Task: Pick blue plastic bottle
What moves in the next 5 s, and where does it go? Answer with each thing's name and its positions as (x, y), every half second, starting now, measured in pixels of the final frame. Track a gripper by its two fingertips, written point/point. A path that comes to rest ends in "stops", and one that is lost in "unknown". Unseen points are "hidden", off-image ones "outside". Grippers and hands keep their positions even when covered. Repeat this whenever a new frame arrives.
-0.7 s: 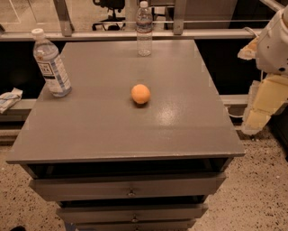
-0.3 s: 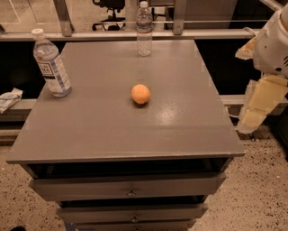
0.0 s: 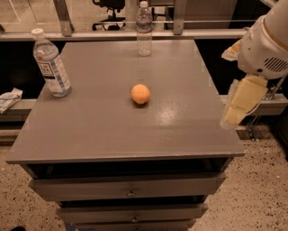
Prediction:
robot gripper: (226, 126)/(223, 55) (181, 107)/(186, 47) (162, 100)/(171, 43) (148, 96)/(158, 39) (116, 87)/(127, 32) (85, 86)/(101, 36) (65, 85)/(86, 42) (52, 83)/(76, 44) (41, 81)/(64, 47) (36, 79)/(55, 52) (41, 74)/(54, 55)

